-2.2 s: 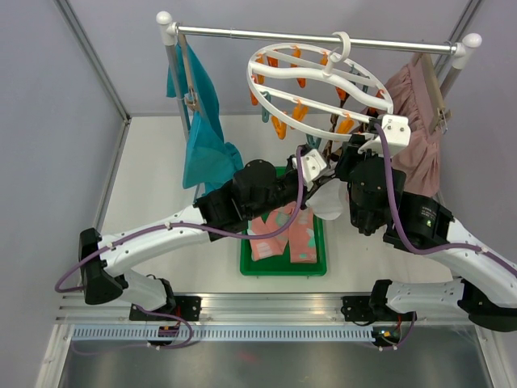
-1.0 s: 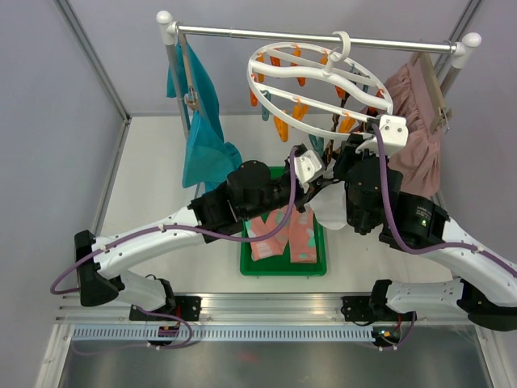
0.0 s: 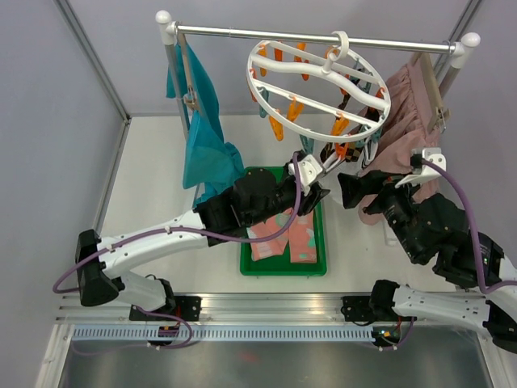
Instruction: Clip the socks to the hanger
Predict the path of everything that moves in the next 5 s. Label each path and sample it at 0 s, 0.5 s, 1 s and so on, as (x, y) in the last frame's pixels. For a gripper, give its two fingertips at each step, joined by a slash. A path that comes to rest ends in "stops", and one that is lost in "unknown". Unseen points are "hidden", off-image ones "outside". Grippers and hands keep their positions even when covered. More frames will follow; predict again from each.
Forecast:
pink sock with green dots: (297, 226) (297, 226) (297, 226) (297, 226) (297, 226) (292, 224) (287, 221) (286, 218) stops
robot's left gripper: (320, 177)/(329, 190) (266, 191)/(277, 195) (261, 190)/(272, 191) (255, 184)/(266, 183) (259, 188)/(259, 188) (263, 175)/(263, 175) (267, 175)/(267, 175) (272, 184)/(272, 184) (273, 183)/(273, 184) (259, 168)/(267, 177) (271, 173)/(275, 180)
robot's right gripper: (339, 173)/(370, 171) (306, 218)/(332, 211) (295, 219)/(322, 212) (293, 220)/(320, 212) (292, 220)/(319, 211) (286, 209)/(314, 199) (281, 193)/(309, 179) (272, 194)/(297, 177) (281, 186)/(281, 186) (292, 184)/(292, 184) (291, 187)/(291, 187)

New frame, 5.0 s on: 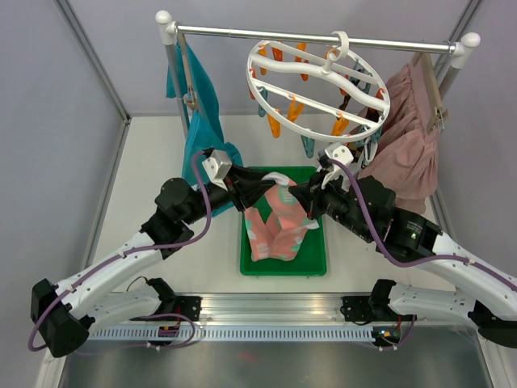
white sock with black stripes: hidden hidden hidden hidden (333, 188) (331, 188) (343, 200) (367, 234) (361, 224) (367, 231) (334, 220)
pink sock with green dots: (287, 215) (282, 213) (269, 204) (263, 201) (261, 197) stops
round white clip hanger: (318, 91) (318, 91) (318, 91) (318, 91) (318, 91) (323, 84) (343, 98) (370, 114) (381, 119) (361, 118) (343, 117)
metal clothes rack: (318, 89) (318, 89) (318, 89) (318, 89) (318, 89) (318, 89) (323, 99) (330, 109) (341, 115) (338, 120) (338, 124)
teal garment on wooden hanger: (204, 133) (204, 133) (204, 133) (204, 133) (204, 133) (204, 133) (204, 134) (209, 136) (214, 141) stops
dusty pink garment on wooden hanger: (404, 144) (404, 144) (404, 144) (404, 144) (404, 144) (404, 144) (411, 156) (436, 179) (436, 175) (430, 181) (412, 193)
brown argyle socks: (346, 136) (346, 136) (346, 136) (346, 136) (346, 136) (352, 129) (373, 135) (408, 150) hidden hidden hidden
robot's left gripper: (270, 173)/(275, 180) (271, 174)/(271, 174) (257, 148)/(257, 148) (253, 152)/(253, 152) (250, 154)/(250, 154) (249, 153)/(249, 153) stops
robot's right gripper: (291, 187)/(291, 187) (288, 189)/(304, 180) (267, 142)/(286, 136) (233, 121)/(262, 116) (256, 83)/(283, 81) (248, 104)/(269, 100) (279, 117)/(285, 115) (299, 125)/(304, 123) (322, 142)/(327, 140) (293, 152)/(297, 149) (293, 160)/(297, 157)

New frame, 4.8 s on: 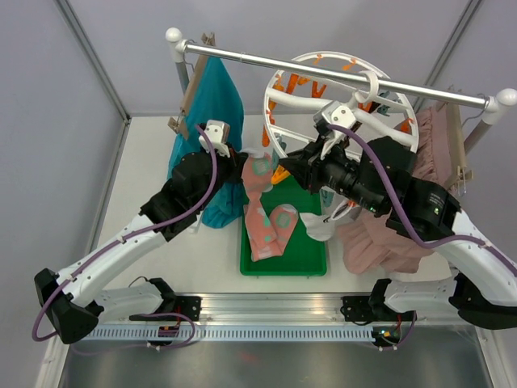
white sock with black stripes: (325, 223) (355, 212) (348, 221) (352, 226) (349, 222) (346, 223) (342, 222) (348, 219) (342, 221) (347, 223) (347, 222)
pink sock with green dots: (258, 196) (260, 198) (262, 200) (263, 201) (265, 202) (266, 202) stops
round white clip hanger: (341, 116) (348, 120) (348, 123) (347, 122) (348, 120) (348, 116) (351, 112) (348, 114) (349, 118) stops
dusty pink garment on wooden hanger: (408, 194) (420, 189) (416, 190) (420, 190) (421, 183) (421, 182) (420, 182) (420, 183) (420, 185) stops
brown argyle socks: hidden hidden (373, 158) (375, 160) (376, 157) (378, 153) (383, 148) (382, 151) (381, 155) stops
robot's left gripper: (246, 154)/(246, 154) (246, 156)/(246, 156) (251, 159)/(251, 159) (253, 160)/(253, 160) (255, 161)/(255, 161) (259, 161)/(259, 161) (261, 163)/(261, 163) stops
robot's right gripper: (281, 160)/(285, 157) (307, 163)/(322, 153) (329, 186)/(340, 171) (327, 204)/(337, 195) (335, 193)/(347, 184) (322, 187)/(334, 178) (315, 184)/(326, 176) (306, 193)/(317, 181) (338, 171)/(345, 158) (396, 105)/(413, 102) (465, 69)/(488, 83)

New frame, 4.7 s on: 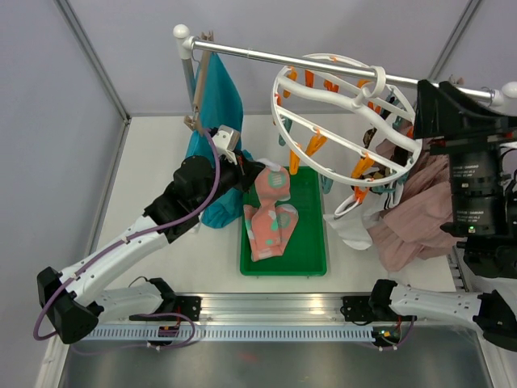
white sock with black stripes: (348, 223) (347, 222) (346, 222) (346, 223) (346, 223) (347, 223) (347, 223) (347, 223) (347, 223) (347, 221) (351, 211)
round white clip hanger: (347, 120) (347, 120) (347, 120) (347, 120) (347, 120) (347, 120) (347, 120) (347, 120) (347, 120) (348, 118) (352, 110)
dusty pink garment on wooden hanger: (420, 188) (421, 188) (422, 188) (422, 188) (422, 188) (422, 188) (422, 188) (422, 188) (422, 188) (421, 185) (420, 172)
robot's right gripper: (423, 78)/(443, 80) (478, 78)/(502, 95) (509, 93)/outside (475, 105)/(511, 124) (449, 123)/(485, 138) (441, 124)/(481, 139) (365, 102)/(415, 107) (385, 51)/(436, 64) (494, 66)/outside (486, 88)/outside (465, 89)/(507, 117)

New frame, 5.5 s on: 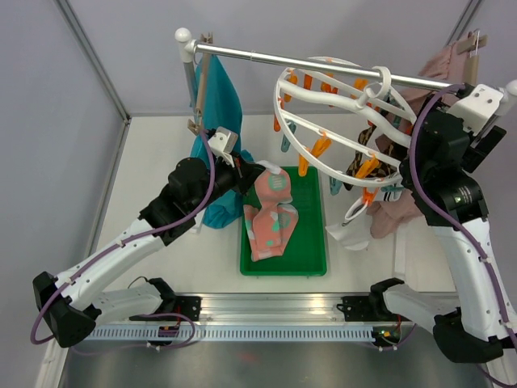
white sock with black stripes: (351, 229) (368, 215) (355, 203) (348, 186) (349, 200) (351, 202) (331, 191) (345, 203) (348, 203) (346, 198) (343, 194)
round white clip hanger: (347, 121) (350, 115) (340, 107) (330, 99) (330, 101) (334, 100) (334, 95) (332, 102) (332, 103) (333, 101) (334, 99)
metal clothes rack: (344, 120) (345, 112) (331, 100) (318, 93) (320, 95) stops
teal garment on wooden hanger: (218, 141) (219, 140) (213, 138) (206, 136) stops
dusty pink garment on wooden hanger: (422, 133) (420, 117) (407, 105) (391, 102) (397, 120) (410, 169) (397, 151) (407, 158) (410, 157) (410, 153) (410, 149)
brown argyle socks: (372, 155) (365, 147) (361, 132) (343, 129) (352, 137) (360, 140) (362, 130) (357, 139) stops
robot's right gripper: (443, 120)/(481, 141) (450, 105)/(486, 125) (422, 97)/(459, 110) (408, 87)/(444, 98) (411, 103)/(448, 115) (431, 117)/(471, 130) (405, 129)/(441, 126) (369, 136)/(388, 123) (372, 72)/(386, 62) (252, 98)/(273, 83) (229, 198)/(253, 177)

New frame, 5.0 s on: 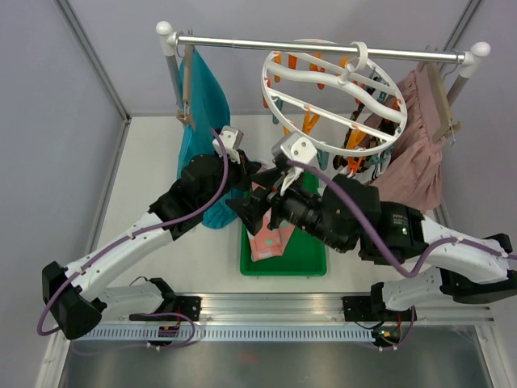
robot's right gripper: (228, 197)/(251, 175) (294, 166)/(317, 164) (285, 164)/(308, 164) (296, 147)/(324, 150) (305, 147)/(331, 149) (313, 156)/(336, 156) (315, 156)/(337, 156) (308, 154)/(330, 154) (301, 153)/(325, 154) (293, 153)/(322, 152) (294, 151)/(325, 150)

